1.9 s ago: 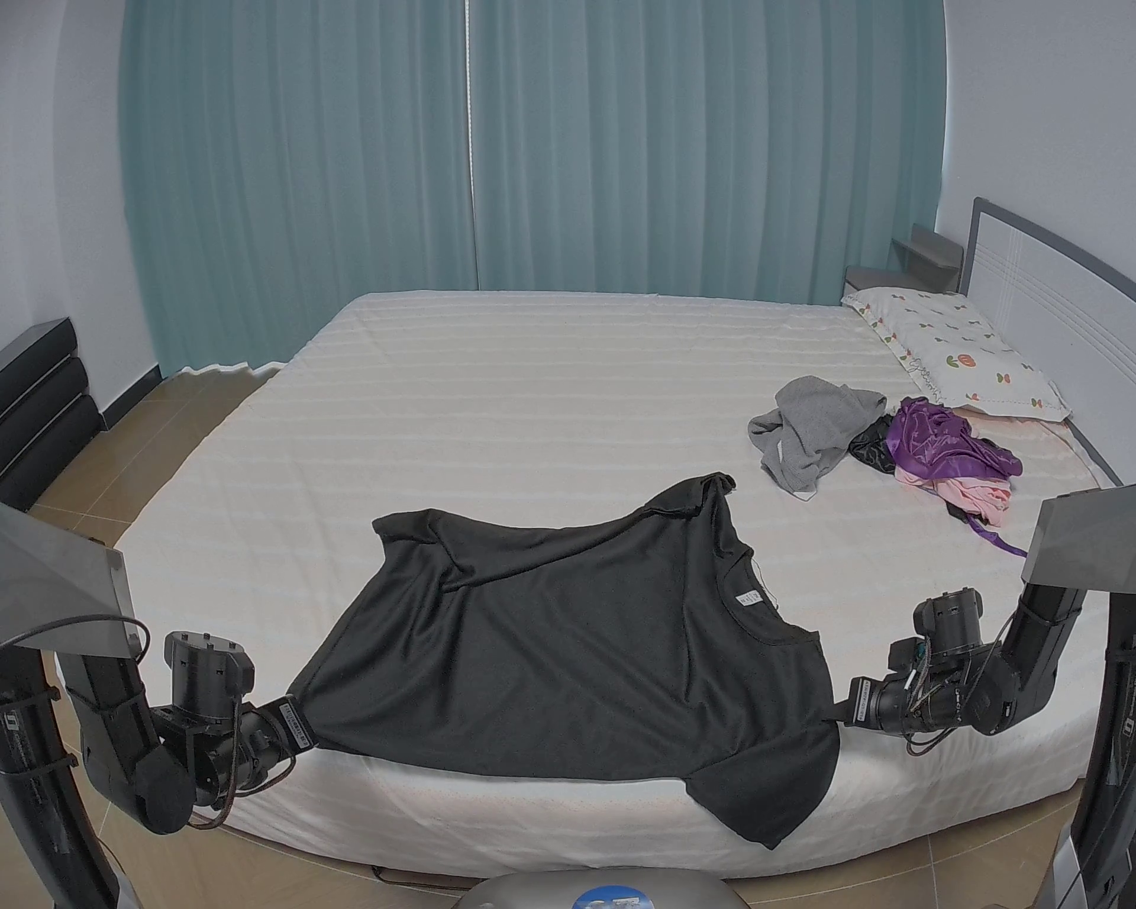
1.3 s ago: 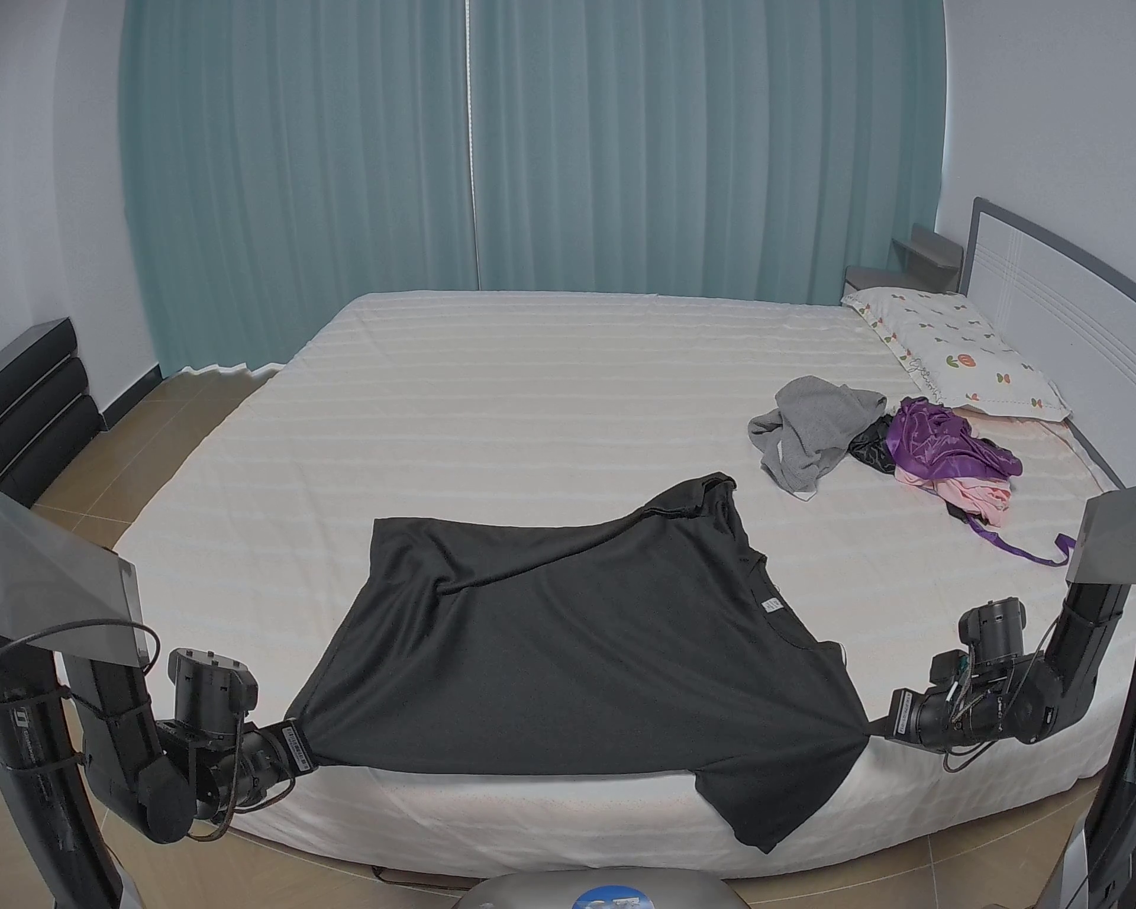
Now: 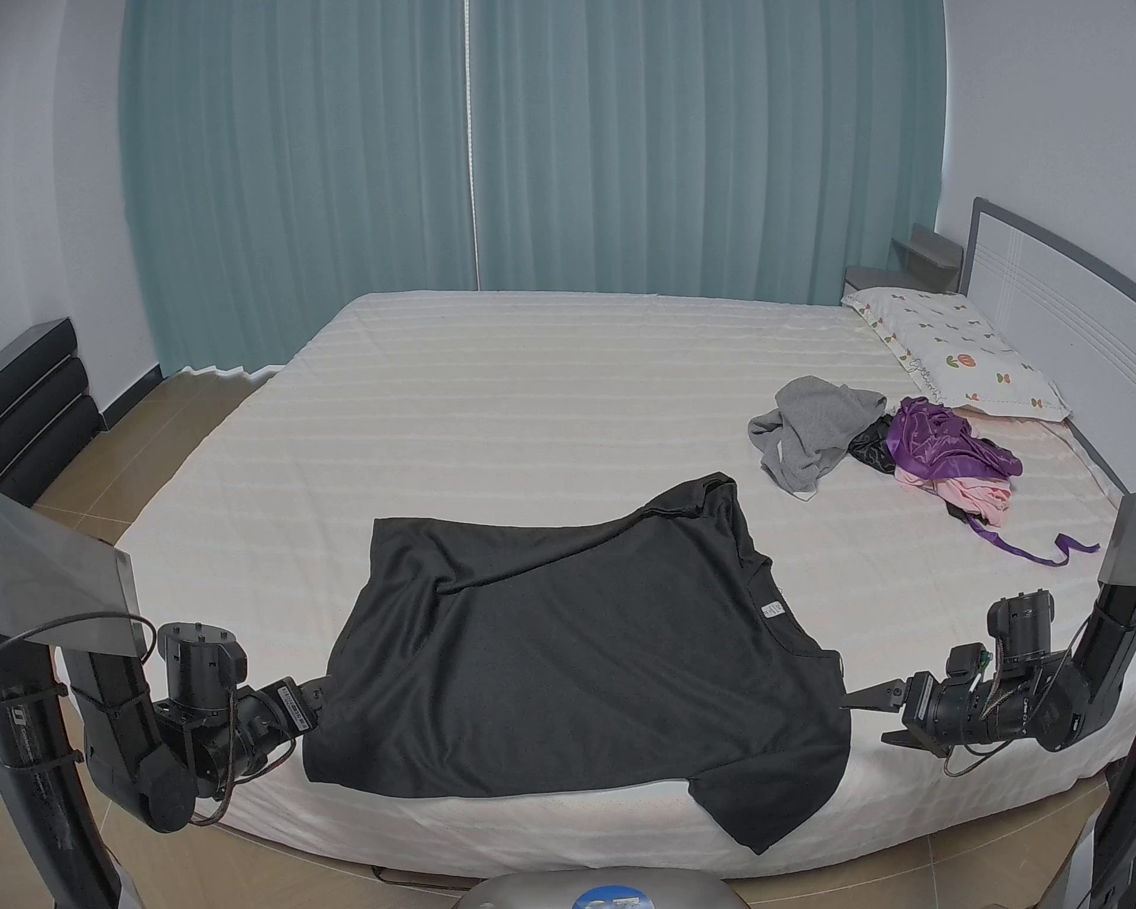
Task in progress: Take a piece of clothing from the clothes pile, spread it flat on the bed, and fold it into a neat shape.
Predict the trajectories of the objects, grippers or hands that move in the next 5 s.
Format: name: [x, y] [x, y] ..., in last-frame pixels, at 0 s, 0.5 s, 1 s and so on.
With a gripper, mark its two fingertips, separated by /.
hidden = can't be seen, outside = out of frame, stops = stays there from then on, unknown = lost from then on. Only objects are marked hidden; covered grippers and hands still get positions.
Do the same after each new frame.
black t-shirt: [595, 659] [606, 660] [623, 676] [631, 697] [632, 707] [632, 707] [632, 707] [632, 707] [627, 699] [621, 691] [615, 689]
robot's left gripper: [262, 712]/[329, 683] [264, 707]/[328, 673] [267, 704]/[330, 668] [290, 705]/[346, 661] [330, 644]/[386, 600] [378, 577]/[434, 536] [386, 577]/[438, 539] [391, 577]/[431, 548] [397, 526]/[399, 523] [375, 514]/[378, 511] [358, 514]/[361, 511]
robot's right gripper: [845, 703]/[885, 737] [845, 705]/[885, 739] [845, 705]/[885, 739] [843, 708]/[883, 741] [840, 708]/[880, 740] [831, 706]/[871, 735] [822, 721]/[863, 748] [822, 725]/[863, 752] [822, 724]/[863, 752] [819, 681]/[859, 717] [782, 554]/[829, 594]

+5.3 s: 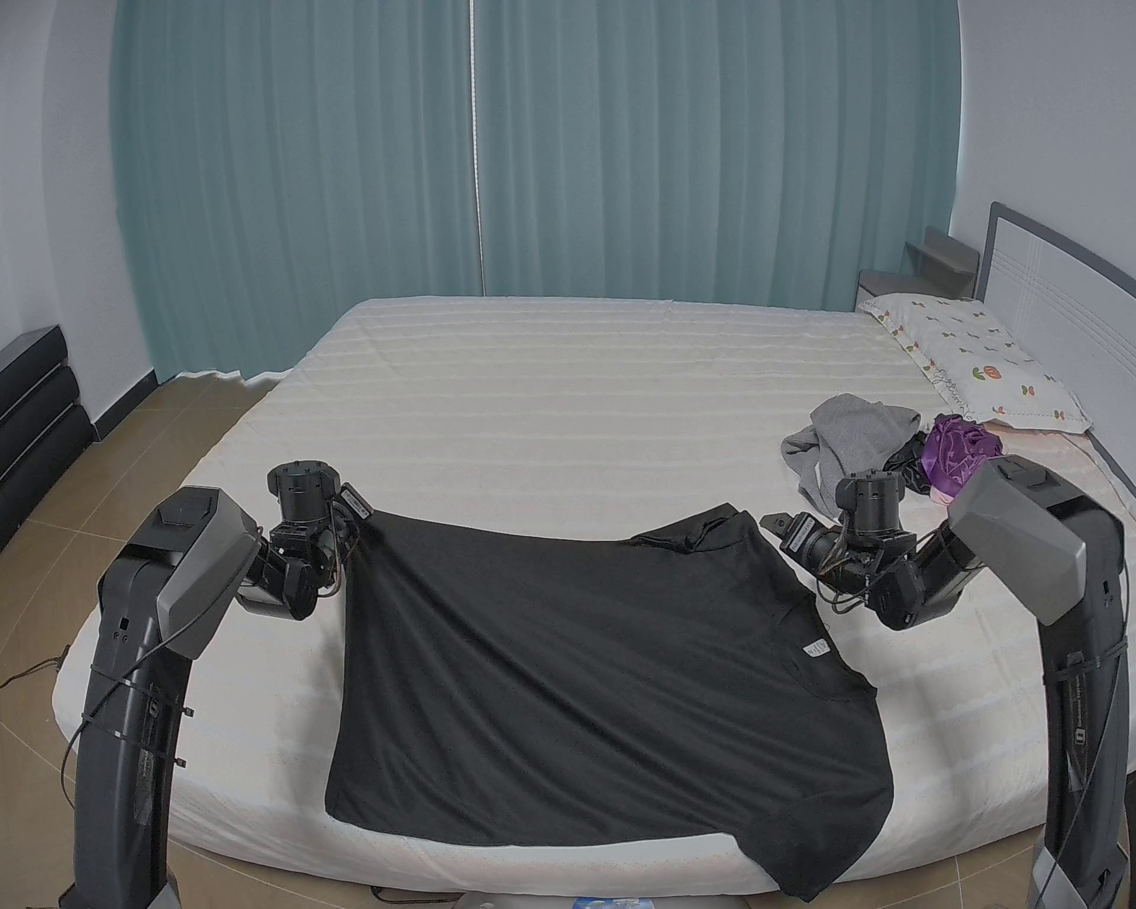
black t-shirt: [607, 685] [600, 684] [600, 685] [605, 674] [613, 653] [620, 631] [621, 626] [619, 642] [619, 654] stops
robot's left gripper: [339, 507]/[342, 505] [329, 509]/[332, 507] [332, 514]/[334, 511] [340, 511]/[343, 508] [346, 498]/[348, 495] [348, 480]/[351, 478] [351, 482]/[353, 480] [360, 496]/[363, 494] [352, 528]/[380, 500] [341, 554]/[384, 512] [328, 587]/[372, 536]
robot's right gripper: [765, 524]/[813, 563] [743, 527]/[791, 557] [761, 549]/[772, 556] [787, 521]/[789, 523] [825, 467]/[827, 469] [836, 438]/[838, 440] [833, 441]/[836, 443] [825, 484]/[827, 486] [810, 502]/[832, 514] [805, 515]/[855, 542] [821, 579]/[869, 615]

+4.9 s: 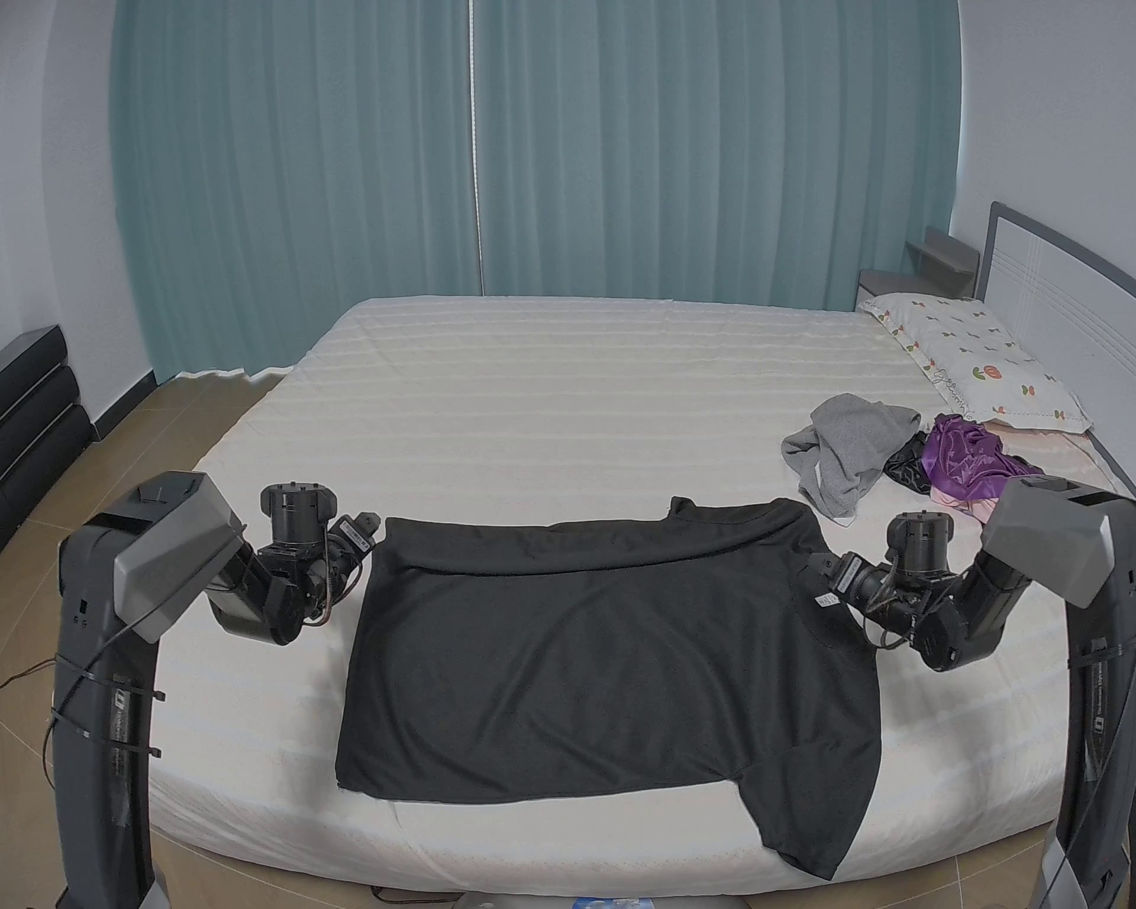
black t-shirt: [619, 657] [619, 657] [617, 635] [606, 627] [589, 628] [584, 631] stops
robot's left gripper: [331, 571]/[374, 522] [315, 662]/[362, 607] [323, 707]/[372, 650] [329, 712]/[377, 653] [324, 724]/[375, 669] [288, 756]/[350, 720] [304, 741]/[332, 724] [297, 744]/[301, 743] [292, 746]/[296, 745] [296, 749]/[299, 748] [299, 755]/[302, 753]
robot's right gripper: [816, 562]/[865, 595] [840, 651]/[885, 692] [838, 698]/[877, 738] [831, 714]/[871, 753] [828, 724]/[868, 762] [826, 728]/[867, 766] [826, 729]/[867, 767] [826, 729]/[867, 767] [822, 735]/[864, 771] [811, 715]/[856, 750] [802, 706]/[834, 727]

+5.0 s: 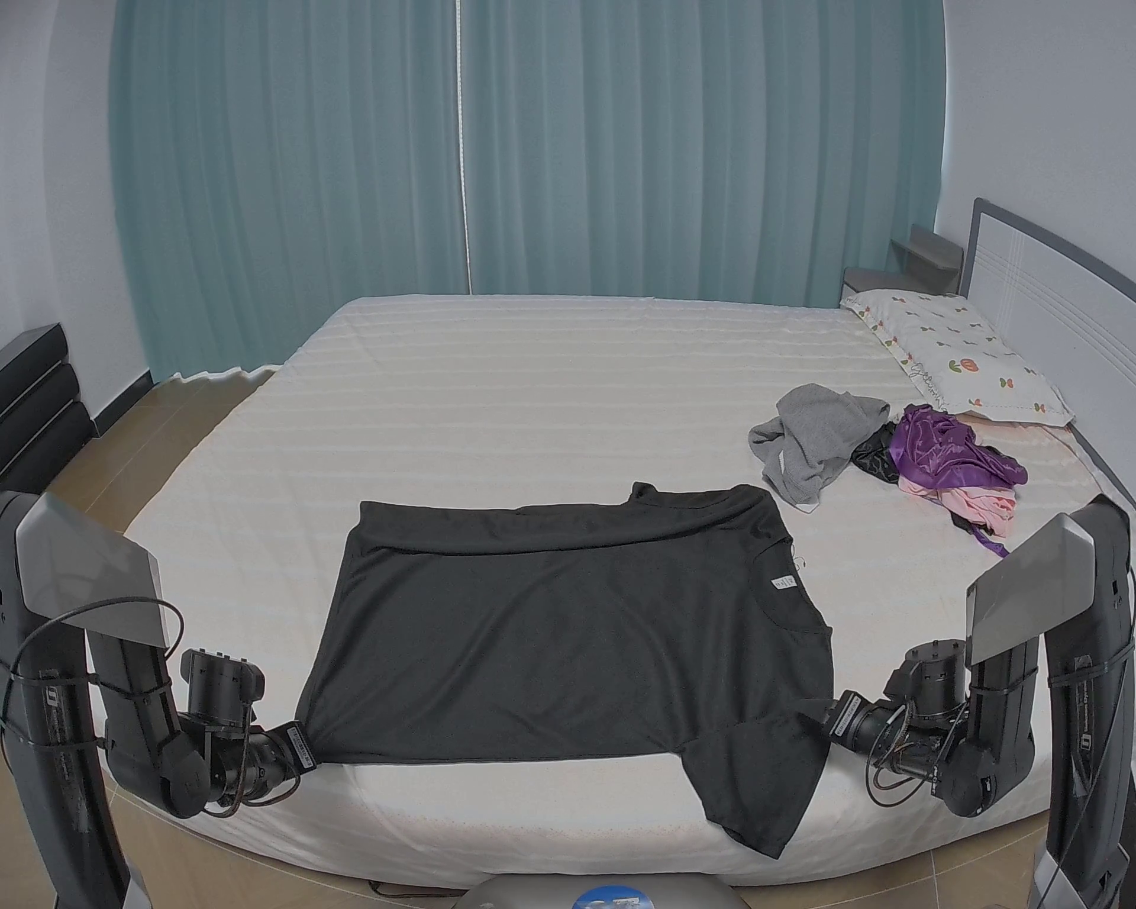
black t-shirt: [580, 632] [580, 630] [579, 630] [579, 630] [579, 630] [579, 630] [580, 631] [585, 634] [589, 646] [591, 662] [590, 684]
robot's left gripper: [299, 755]/[302, 753] [299, 756]/[303, 754] [299, 756]/[303, 754] [299, 756]/[303, 755] [300, 757]/[303, 756] [300, 758]/[304, 756] [300, 758]/[304, 756] [300, 756]/[304, 755] [289, 751]/[293, 750] [277, 766]/[282, 766] [258, 787]/[263, 787]
robot's right gripper: [802, 706]/[834, 727] [821, 692]/[824, 695] [806, 659]/[824, 670] [796, 672]/[844, 698] [785, 715]/[833, 733] [776, 717]/[826, 735] [799, 724]/[803, 726] [826, 732]/[829, 733] [855, 733]/[857, 734] [864, 782]/[867, 783] [878, 798]/[881, 798]

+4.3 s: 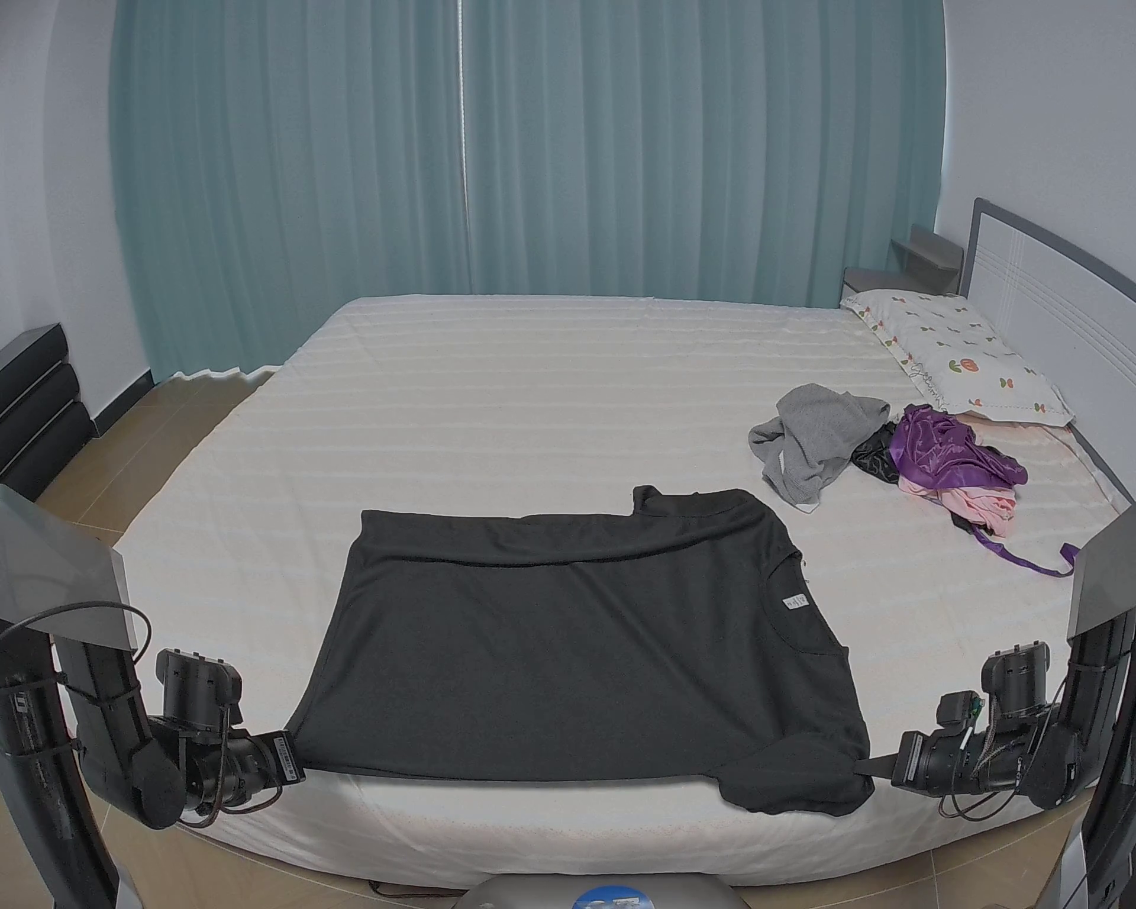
black t-shirt: [591, 653] [590, 675] [590, 697] [589, 719] [595, 691] [593, 682] [592, 674] [591, 666] stops
robot's left gripper: [282, 756]/[286, 755] [261, 778]/[265, 778] [253, 813]/[258, 813] [245, 833]/[250, 835] [245, 776]/[250, 777] [248, 729]/[253, 729] [254, 717]/[258, 717] [278, 683]/[282, 682] [274, 672]/[279, 672] [269, 669]/[273, 668] [278, 677]/[283, 677]
robot's right gripper: [858, 767]/[861, 768] [873, 793]/[876, 793] [884, 808]/[886, 808] [891, 829]/[893, 828] [892, 782]/[895, 781] [890, 720]/[893, 720] [884, 705]/[887, 705] [862, 680]/[865, 680] [857, 689]/[859, 689] [859, 674]/[862, 674] [855, 669]/[858, 670]

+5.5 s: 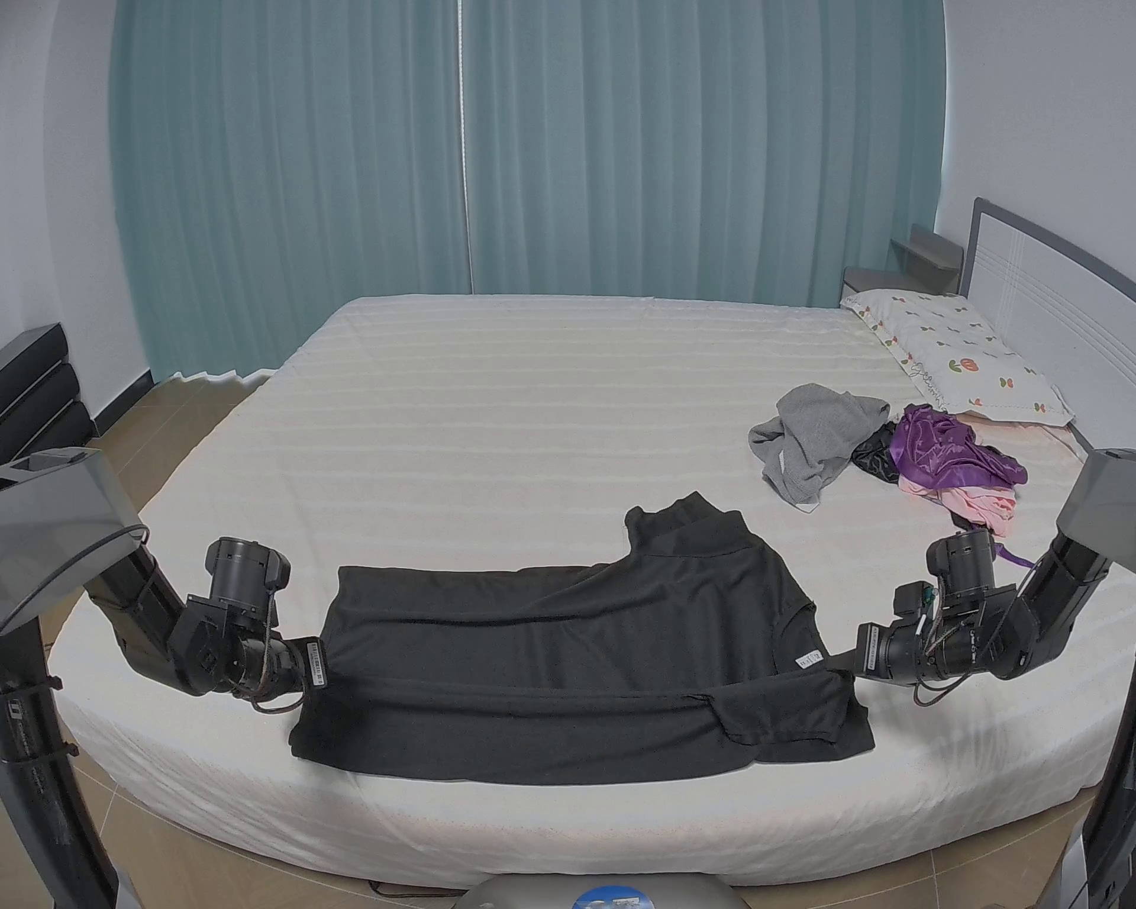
black t-shirt: [588, 664] [588, 664] [588, 664] [577, 671] [566, 678] [566, 689] stops
robot's left gripper: [302, 673]/[306, 673] [288, 683]/[354, 668] [277, 685]/[343, 653] [279, 697]/[342, 658] [282, 680]/[340, 635] [283, 699]/[340, 660] [279, 700]/[337, 664] [302, 691]/[313, 684] [279, 687]/[282, 685] stops
robot's right gripper: [831, 664]/[834, 665] [794, 659]/[846, 679] [819, 683]/[870, 704] [831, 689]/[870, 720] [827, 705]/[867, 735] [820, 714]/[862, 742] [816, 712]/[858, 738] [815, 716]/[857, 742] [817, 702]/[858, 728] [786, 682]/[830, 700] [764, 690]/[812, 698]

